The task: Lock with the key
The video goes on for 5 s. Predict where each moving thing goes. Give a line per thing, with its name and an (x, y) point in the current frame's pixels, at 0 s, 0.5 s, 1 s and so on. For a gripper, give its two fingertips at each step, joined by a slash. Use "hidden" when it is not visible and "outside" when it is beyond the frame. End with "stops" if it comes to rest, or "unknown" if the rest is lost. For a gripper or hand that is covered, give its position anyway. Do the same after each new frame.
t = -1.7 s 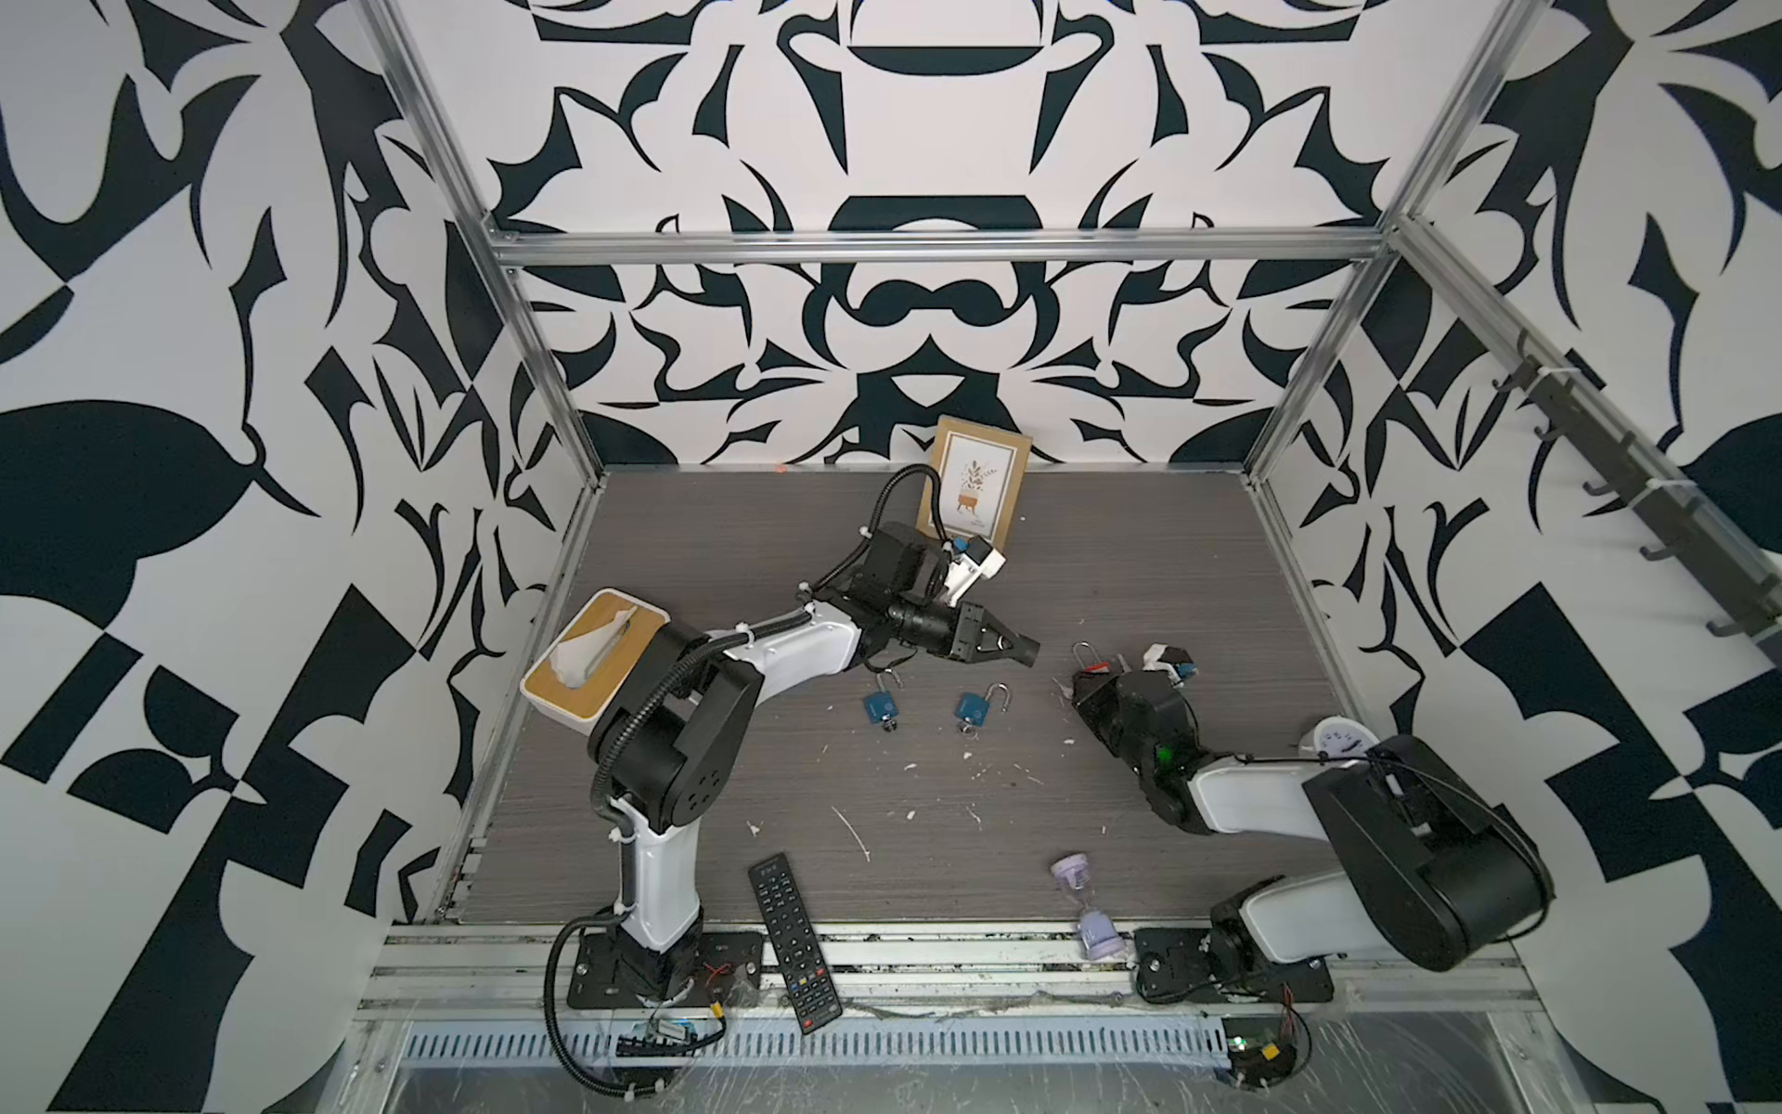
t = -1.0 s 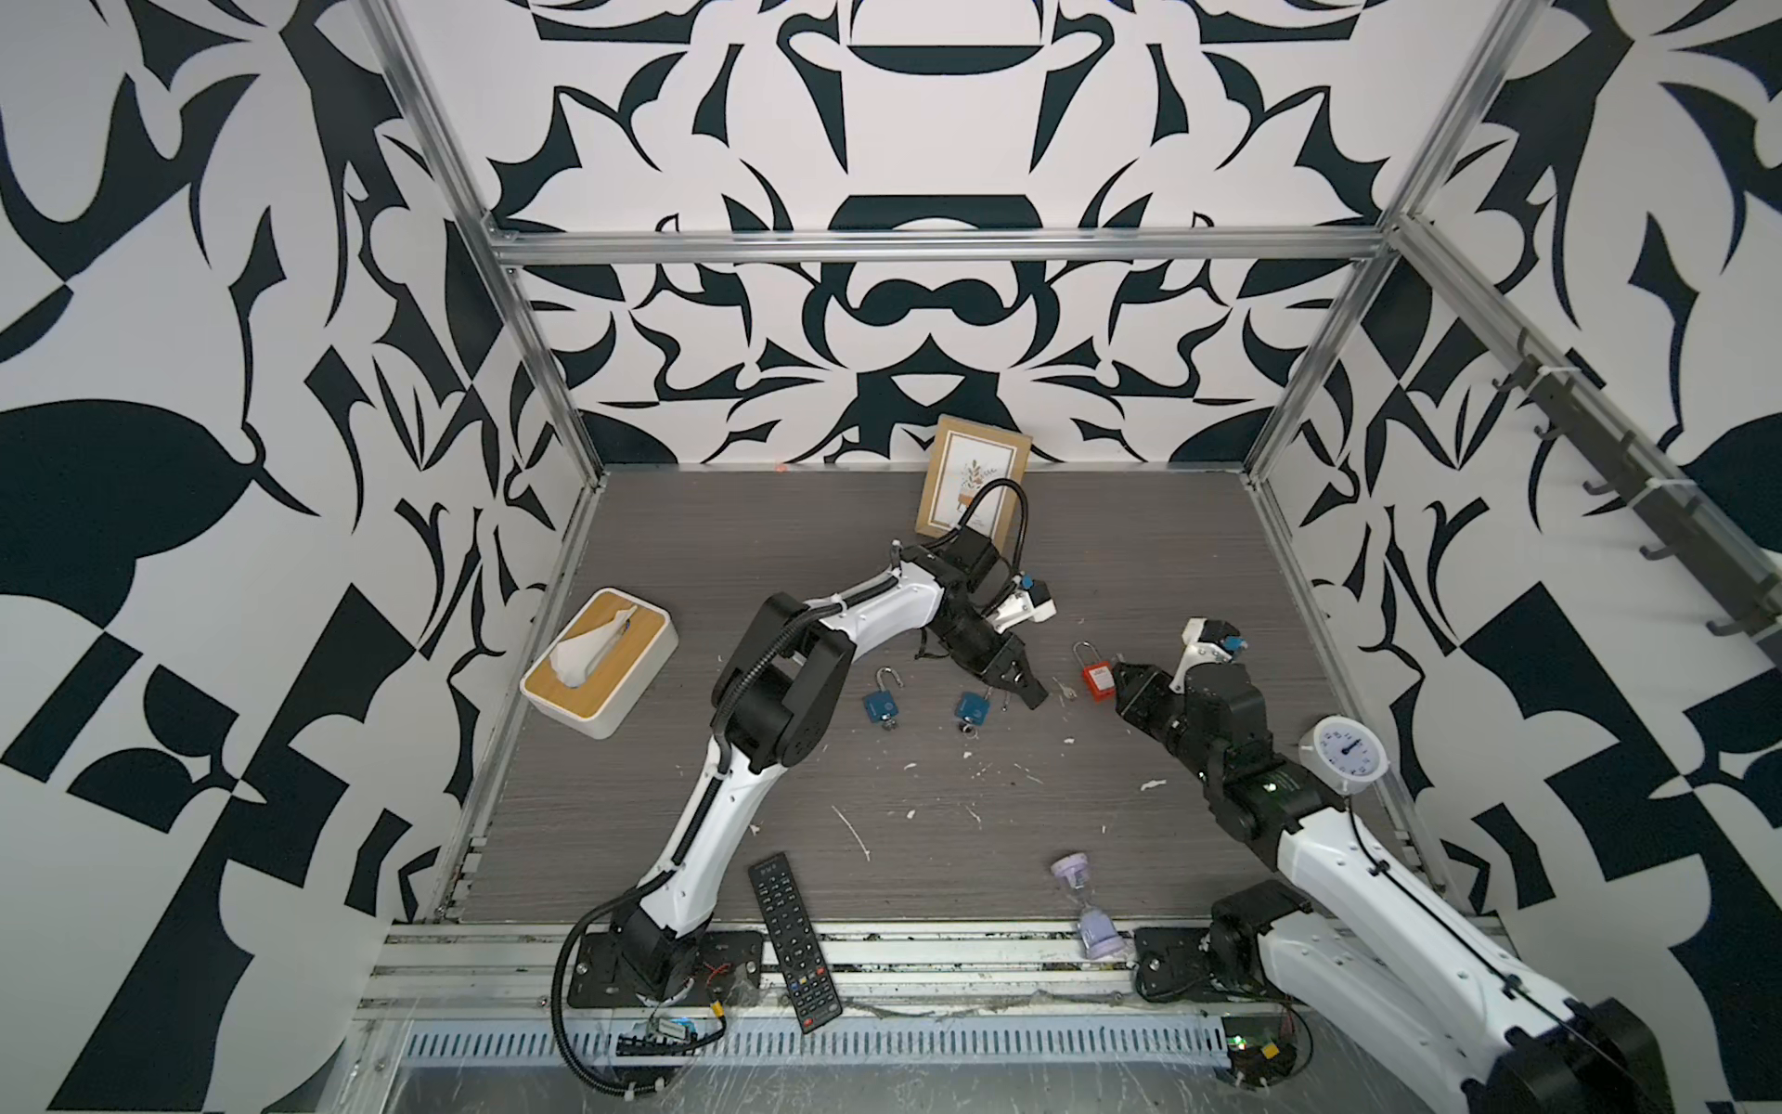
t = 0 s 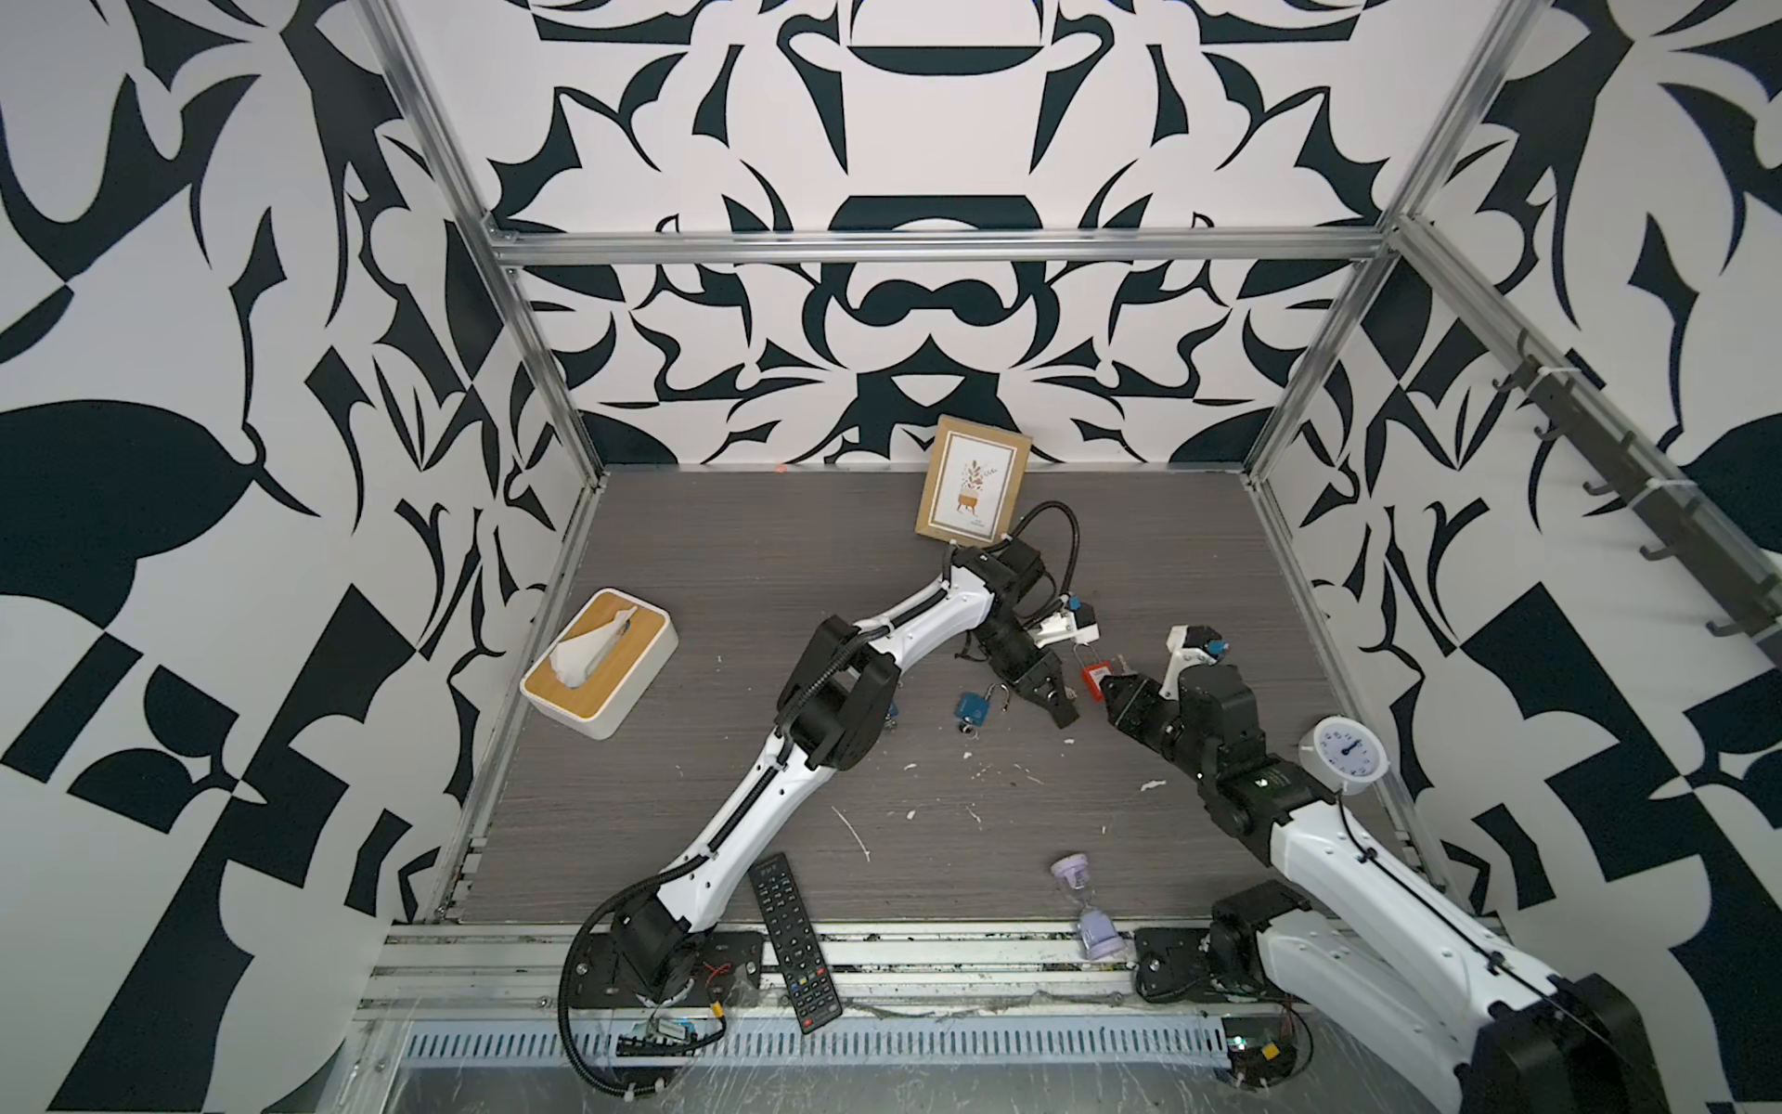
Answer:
robot's left gripper: (1060, 708)/(1063, 710) (1042, 688)/(1050, 695) (1039, 661)/(1057, 678) (968, 583)/(1020, 615) (939, 631)/(997, 666) (886, 675)/(944, 694) (860, 663)/(917, 669) (858, 663)/(912, 667) (862, 665)/(915, 669) stops
robot's right gripper: (1103, 681)/(1112, 687) (1097, 686)/(1105, 691) (1089, 682)/(1097, 687) (1088, 676)/(1095, 679) (1053, 688)/(1064, 690) (998, 705)/(1033, 710) (962, 689)/(1001, 699) (956, 700)/(994, 710) (956, 703)/(989, 710) (965, 711)/(996, 712) (970, 717)/(1001, 714)

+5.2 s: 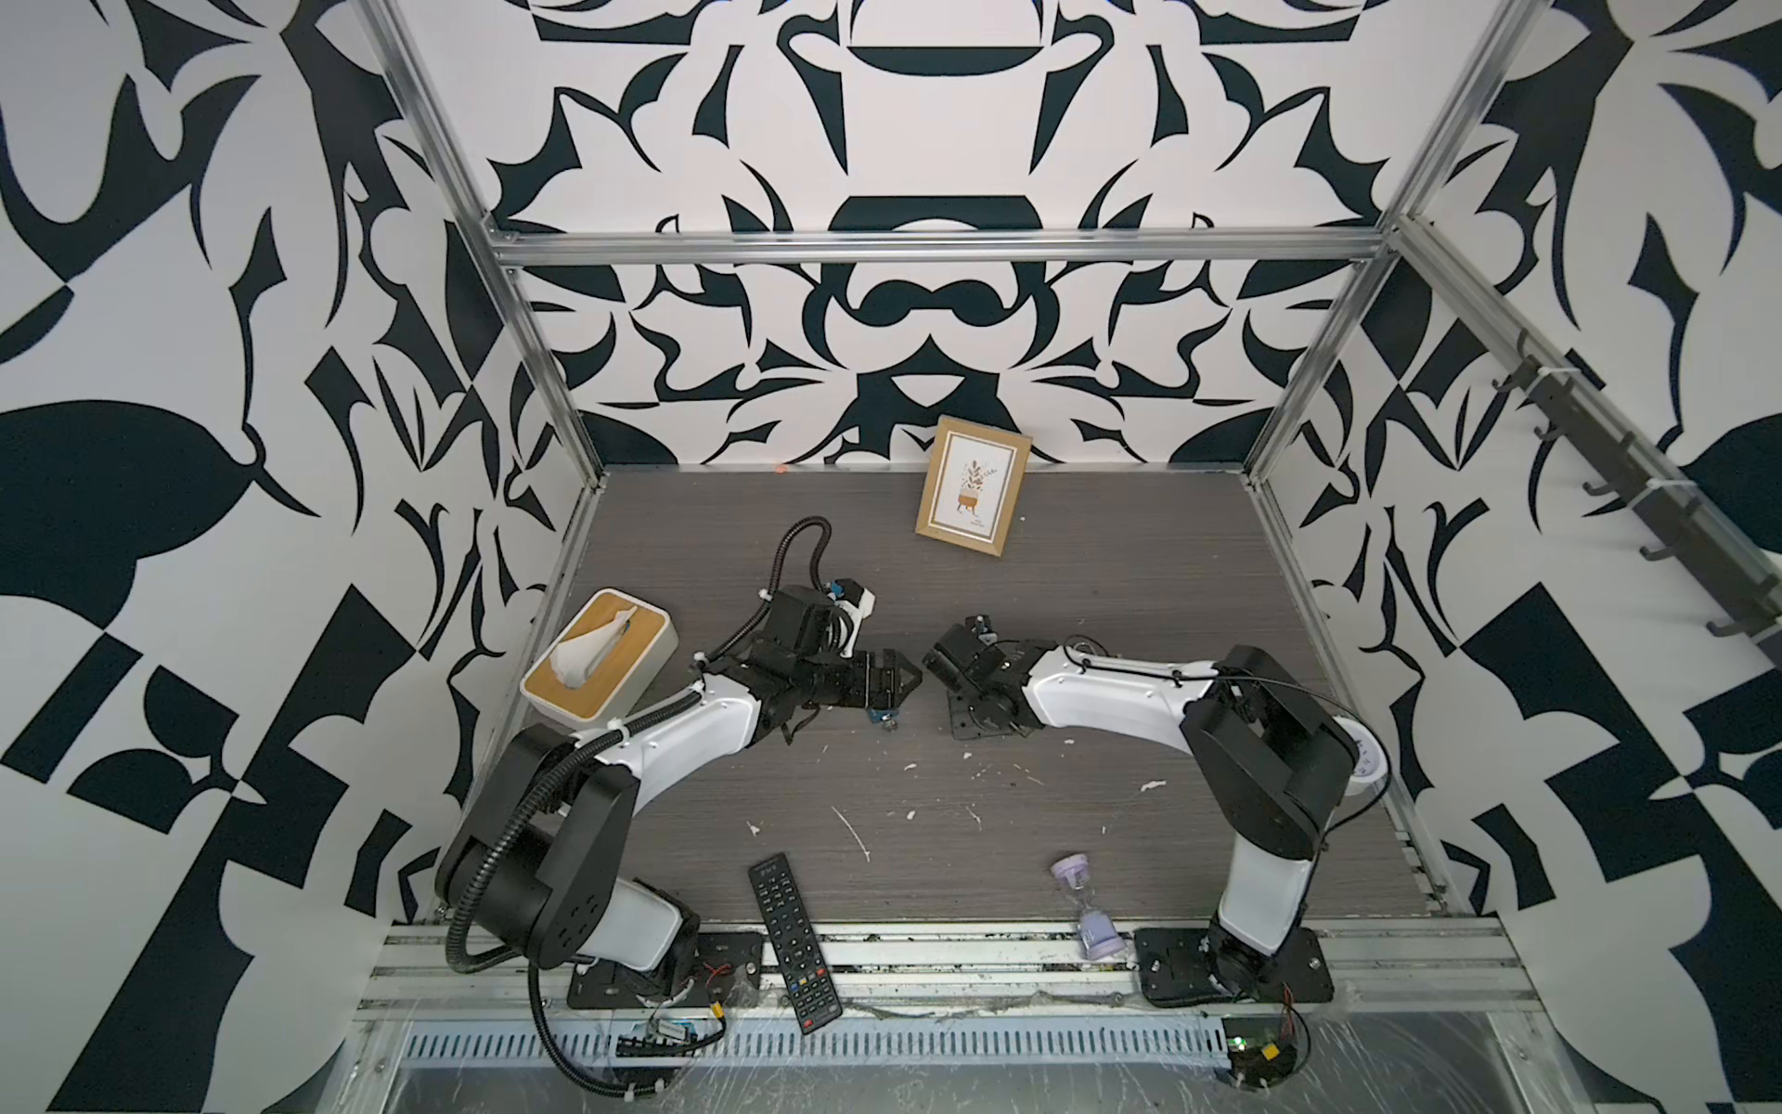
small silver key: (966, 730) (966, 730) hidden hidden hidden hidden hidden hidden (960, 648) (968, 645) (975, 642)
robot's left gripper: (868, 675)/(920, 677) (868, 678)/(919, 680) (884, 674)/(928, 668) (920, 663)/(951, 649) (942, 653)/(960, 641) (956, 659)/(966, 652) (965, 658)/(966, 657) (937, 658)/(939, 655) (929, 612)/(930, 609) (938, 606)/(938, 603) (952, 609)/(952, 606)
robot's right gripper: (968, 717)/(998, 713) (969, 716)/(993, 711) (963, 699)/(985, 688) (955, 694)/(975, 681) (944, 694)/(964, 680) (944, 696)/(965, 682) (944, 694)/(965, 681) (988, 621)/(1022, 617) (992, 641)/(1015, 633) (976, 655)/(998, 629) (966, 644)/(983, 625)

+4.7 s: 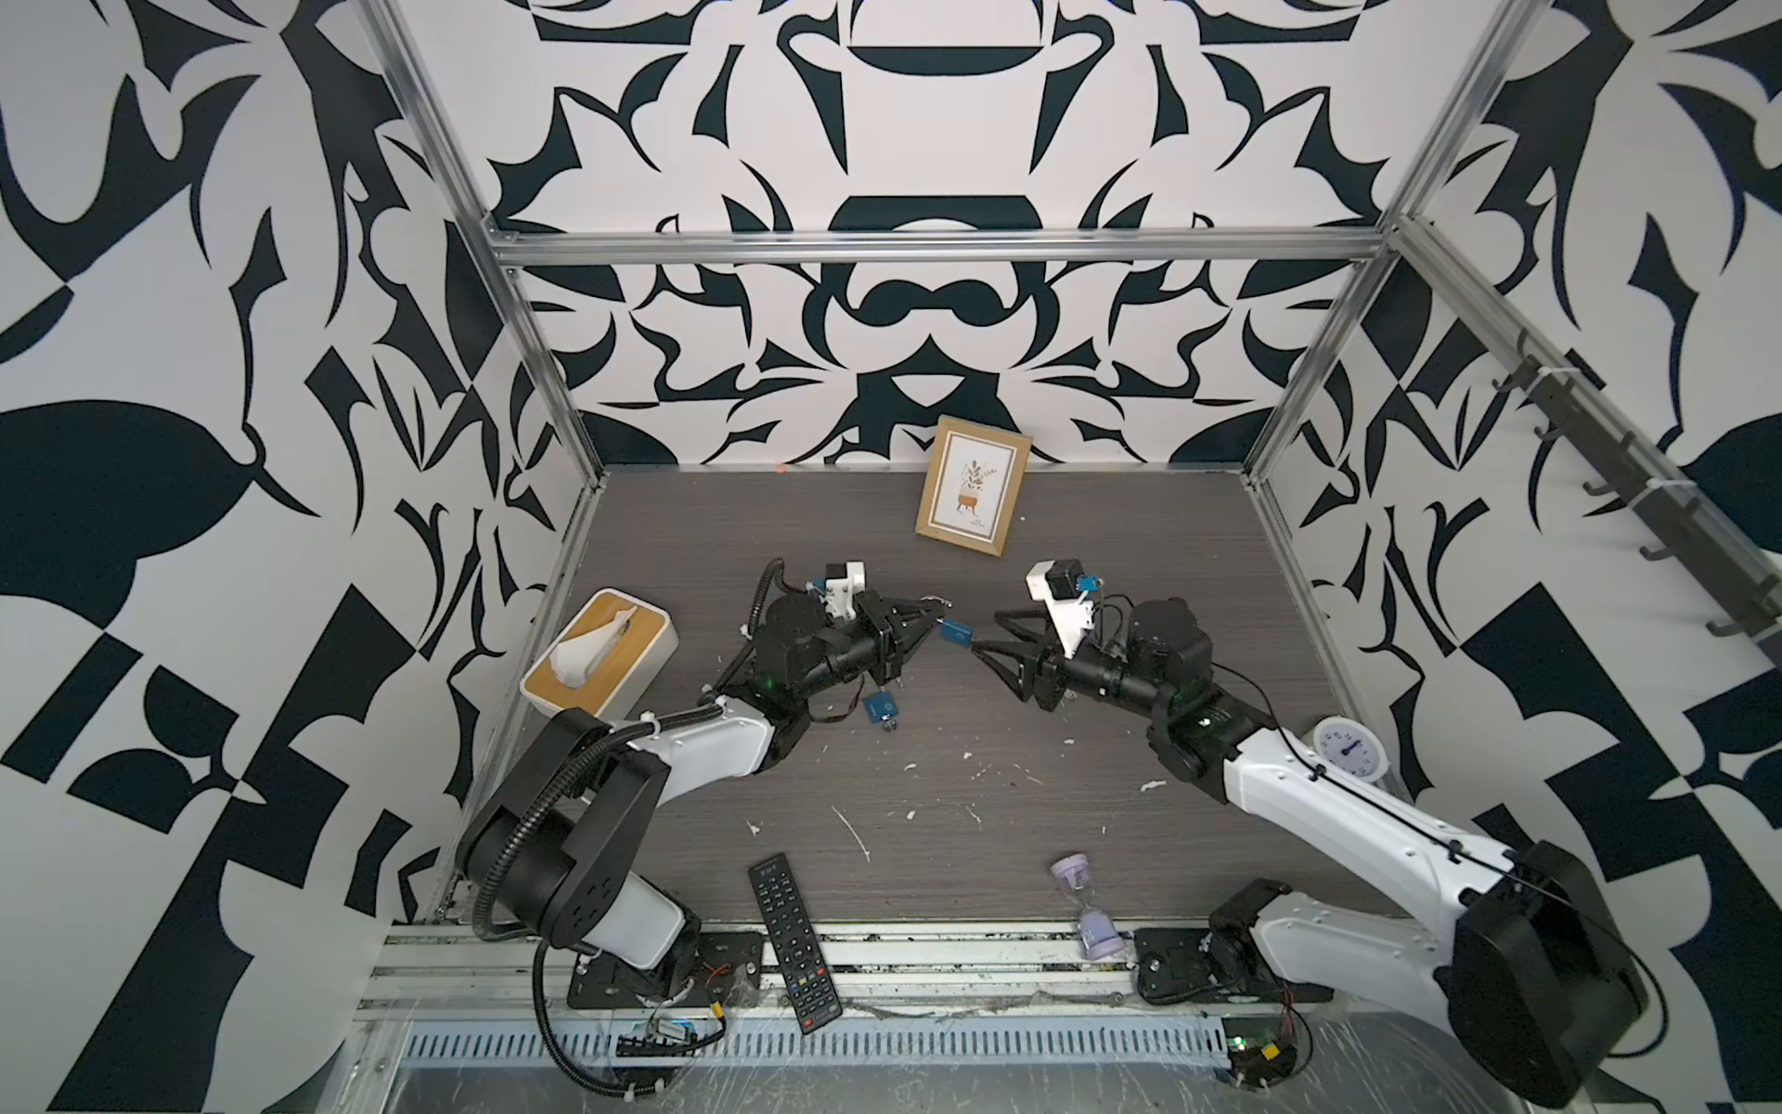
blue padlock: (947, 627) (954, 624) (961, 622) (983, 624) (988, 649) (975, 649) (980, 635) (982, 631) (985, 628) stops
robot's left gripper: (943, 611)/(944, 608) (955, 609)/(955, 606) (960, 609)/(960, 605) (946, 617)/(952, 577) (934, 594)/(945, 583) (954, 615)/(961, 612) (962, 623)/(967, 620) (964, 623)/(966, 621) (967, 615)/(967, 615) stops
robot's right gripper: (973, 645)/(994, 619) (966, 644)/(981, 627) (969, 638)/(974, 631) (986, 636)/(992, 632) (996, 650)/(1000, 654) (981, 647)/(984, 652) (991, 634)/(993, 640) (991, 633)/(993, 637) stops

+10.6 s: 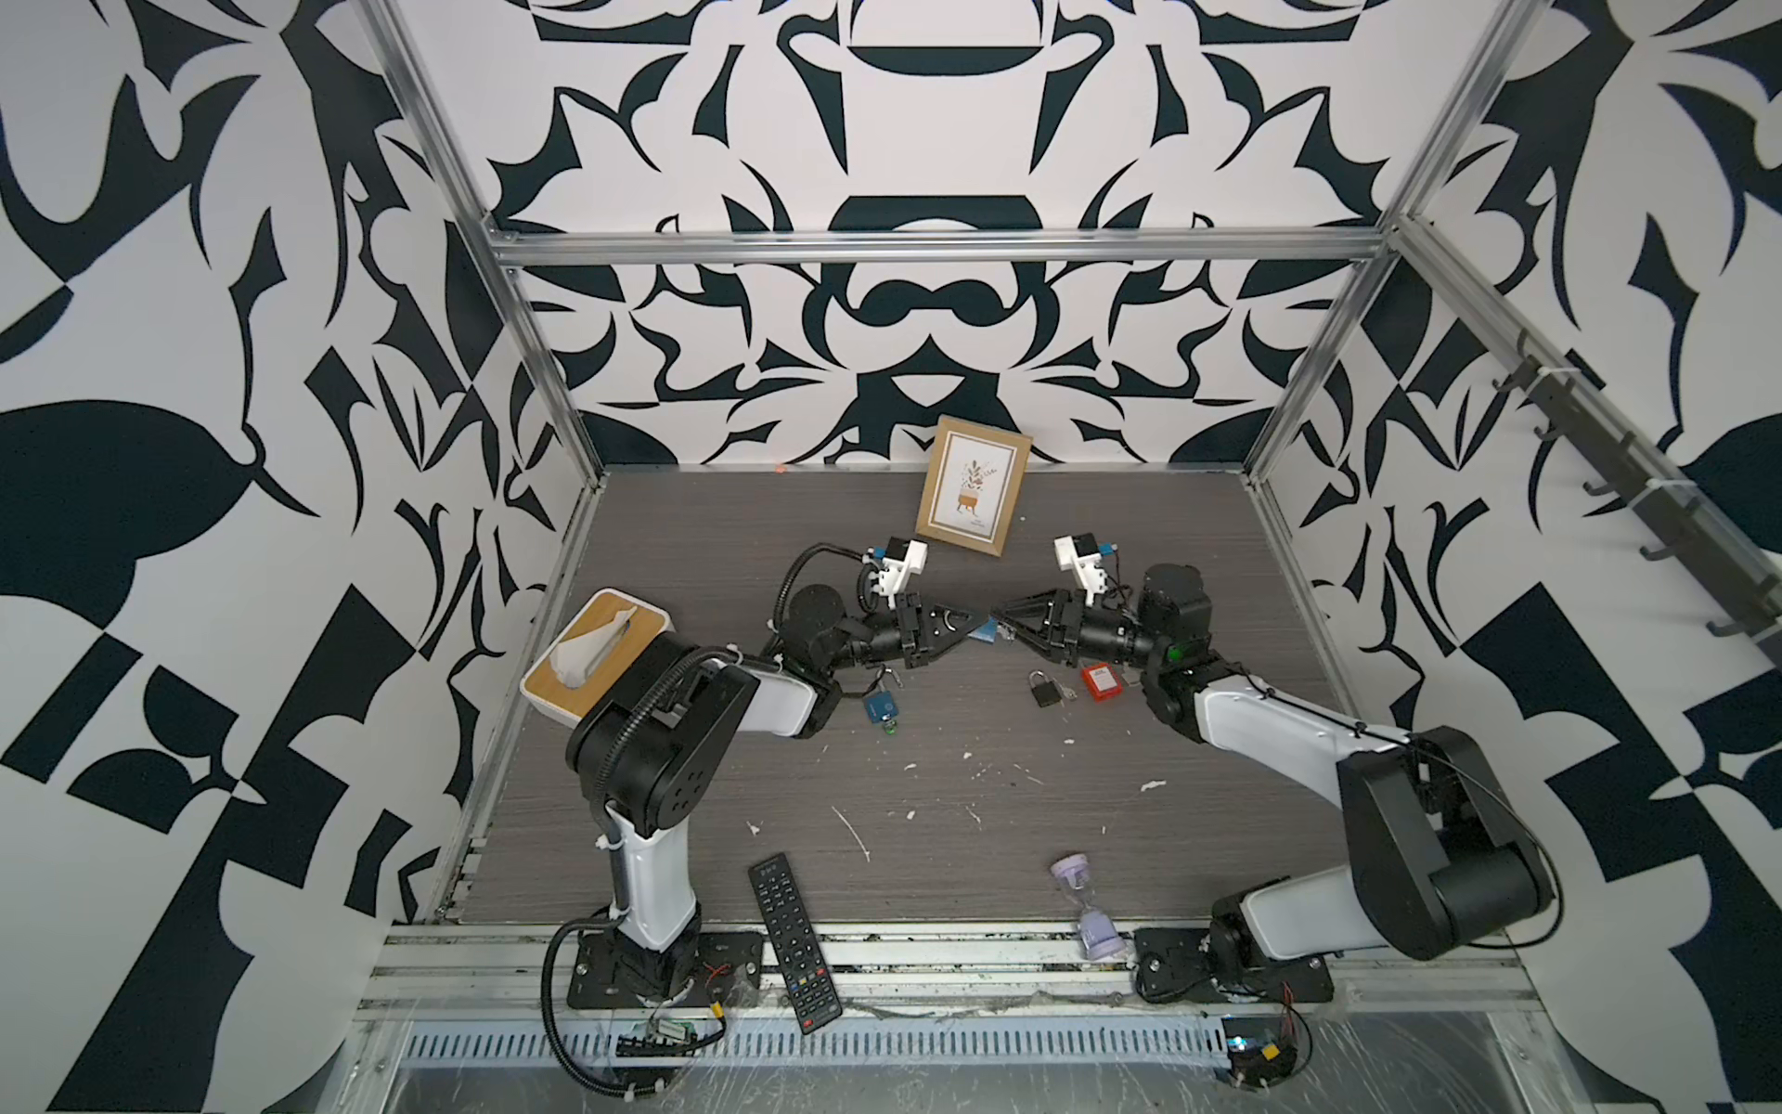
blue padlock: (977, 629) (977, 629) (977, 630) (977, 631) (977, 632) (977, 632) (971, 632) (957, 630) (957, 644) (943, 661) (940, 662)
small silver key: (1002, 632) (1002, 632) (1000, 632) (1001, 632) (1002, 632) (1002, 633) (1005, 636) (1027, 637) (1011, 674) (1008, 689) (1004, 693)
robot's left gripper: (986, 621)/(987, 617) (982, 620)/(983, 617) (981, 622)/(982, 619) (981, 621)/(982, 618) (981, 622)/(982, 619) (981, 624)/(982, 621) (970, 617)/(971, 614) (958, 619)/(959, 616) (958, 637)/(959, 634) (945, 659)/(949, 655) (945, 654)/(950, 652)
robot's right gripper: (994, 609)/(997, 617) (1012, 619)/(1013, 623) (1000, 623)/(1001, 627) (1000, 622)/(1001, 625) (1000, 629)/(1001, 631) (1001, 631)/(1001, 631) (1011, 629)/(1011, 629) (1027, 634)/(1027, 634) (1017, 677)/(1017, 677) stops

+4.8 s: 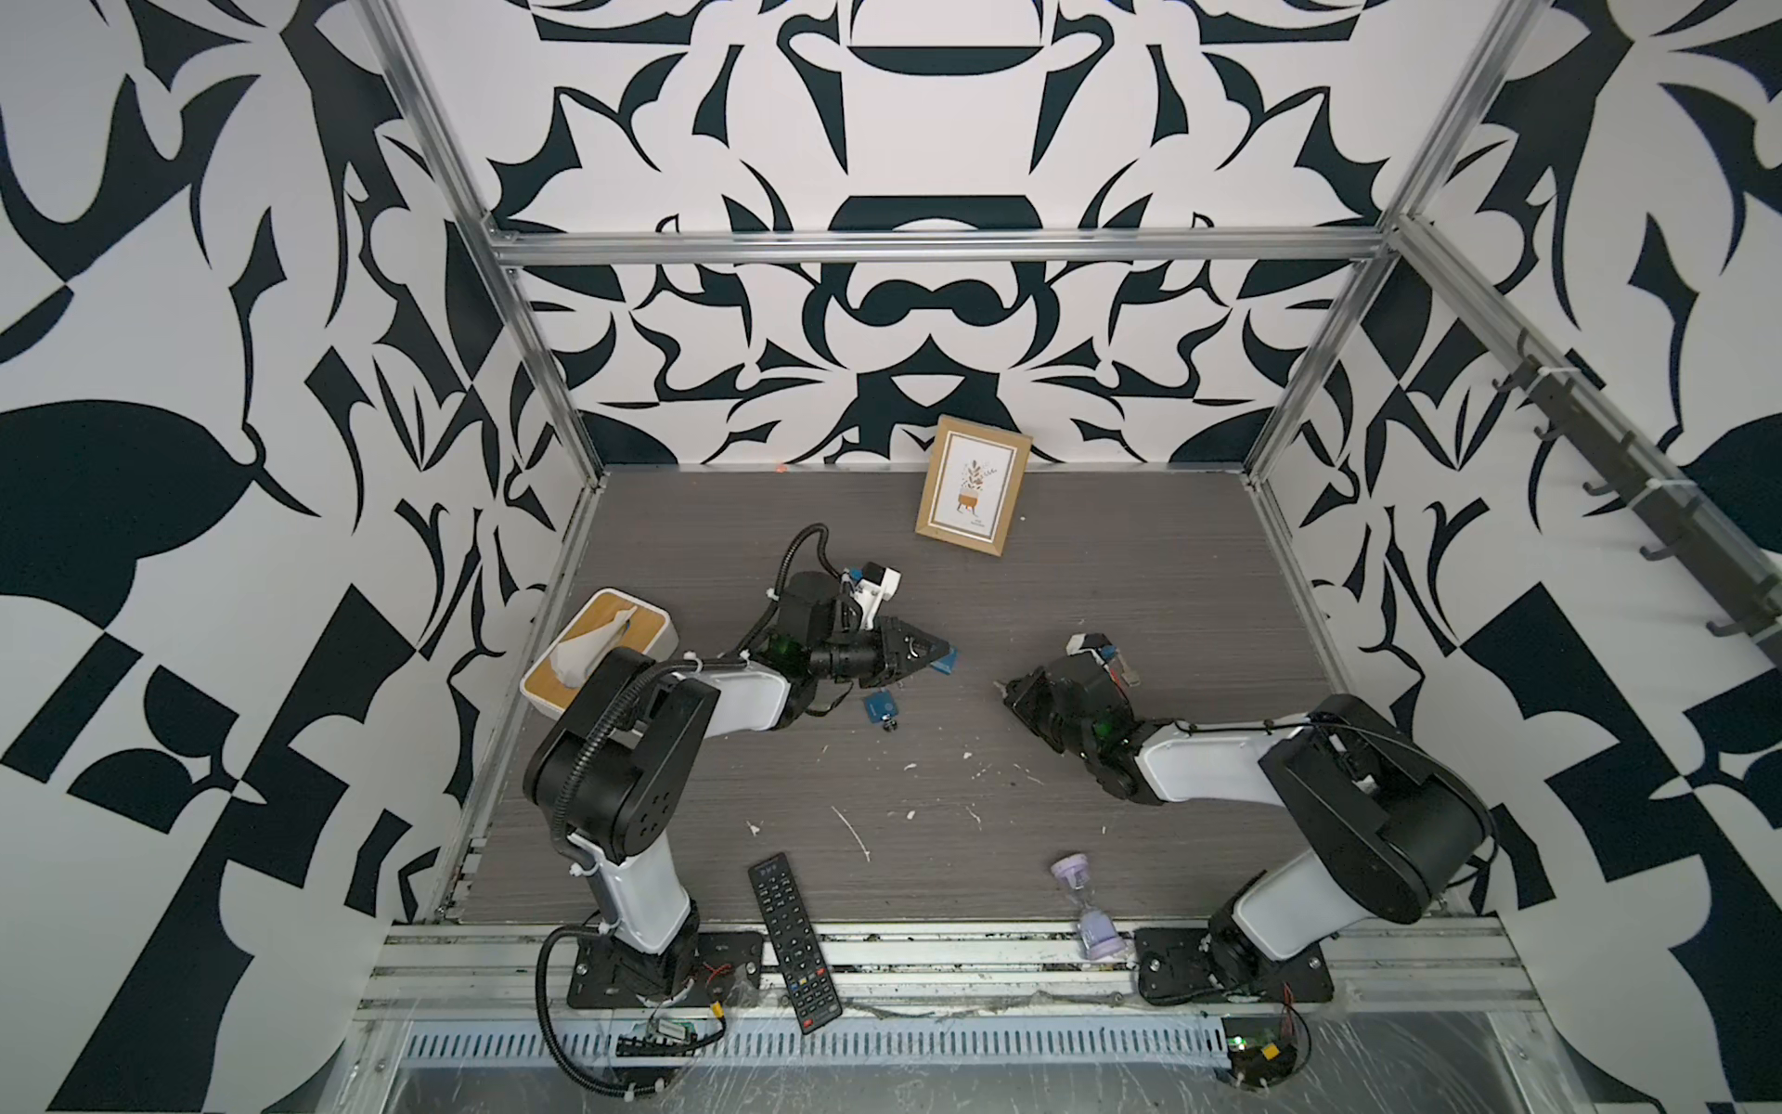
blue padlock: (938, 660) (943, 665) (946, 669) (945, 655) (947, 644) (952, 672) (966, 695) stops
robot's left gripper: (942, 651)/(946, 648) (951, 661)/(956, 659) (950, 661)/(955, 659) (941, 649)/(949, 648) (947, 637)/(956, 639) (956, 668)/(962, 672) (974, 693)/(979, 696) (988, 693)/(993, 695) (978, 695)/(989, 701) (973, 660)/(995, 676) (899, 586)/(952, 616)
robot's right gripper: (1011, 687)/(1011, 687) (1012, 688)/(1013, 688) (1011, 687)/(1019, 697) (1034, 658)/(1045, 666) (1055, 659)/(1069, 664) (1054, 667)/(1067, 671) (1048, 674)/(1061, 678) (1045, 675)/(1058, 679) (1043, 673)/(1056, 678) (1043, 683)/(1056, 687) (1018, 679)/(1058, 689)

